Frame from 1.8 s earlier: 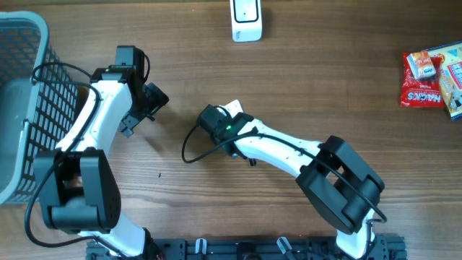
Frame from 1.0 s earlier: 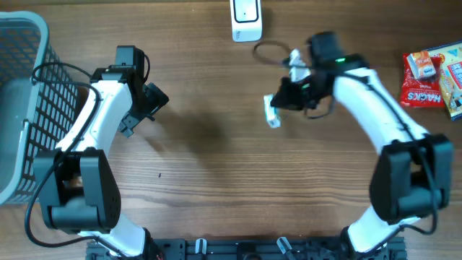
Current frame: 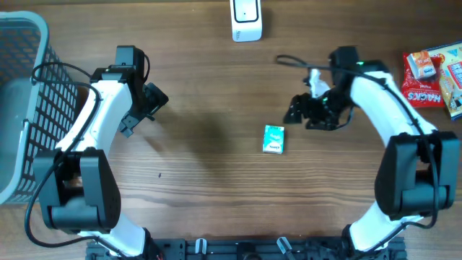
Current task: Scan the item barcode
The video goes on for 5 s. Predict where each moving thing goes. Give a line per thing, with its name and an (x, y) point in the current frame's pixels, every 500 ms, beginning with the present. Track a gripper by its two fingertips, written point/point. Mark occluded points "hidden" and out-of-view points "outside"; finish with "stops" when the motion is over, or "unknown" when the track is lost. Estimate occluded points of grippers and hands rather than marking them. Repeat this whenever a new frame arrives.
small teal tissue pack: (274, 139) (274, 139) (279, 126) (268, 131) (249, 134) (259, 59) (293, 12) (353, 35) (413, 59) (449, 73) hidden
robot's right gripper: (283, 122)/(304, 127) (274, 140)/(284, 143) (283, 129)/(284, 130) (271, 145)/(271, 145) (251, 136)/(251, 135) (273, 83)/(274, 83) outside (258, 5)/(259, 4) (438, 36)/(439, 35) (427, 60)/(451, 54) (374, 39)/(417, 48)

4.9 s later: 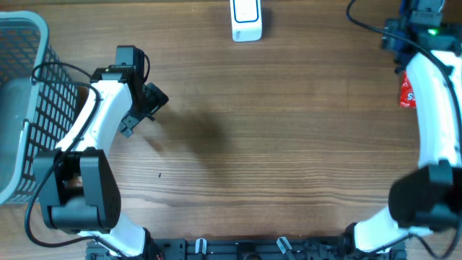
robot's left gripper: (132, 129)/(158, 106) (132, 129)/(158, 106) (132, 129)/(158, 106) (132, 129)/(158, 106) (132, 129)/(158, 106) (132, 129)/(158, 106) (132, 129)/(158, 106) (132, 129)/(158, 106) (132, 129)/(158, 106) (146, 124)/(177, 108) (132, 153)/(161, 141)
robot's right gripper: (399, 34)/(445, 39) (332, 122)/(369, 125) (320, 143)/(342, 171) (323, 126)/(356, 127) (319, 138)/(352, 129) (331, 133)/(368, 131) (338, 132)/(377, 132) stops

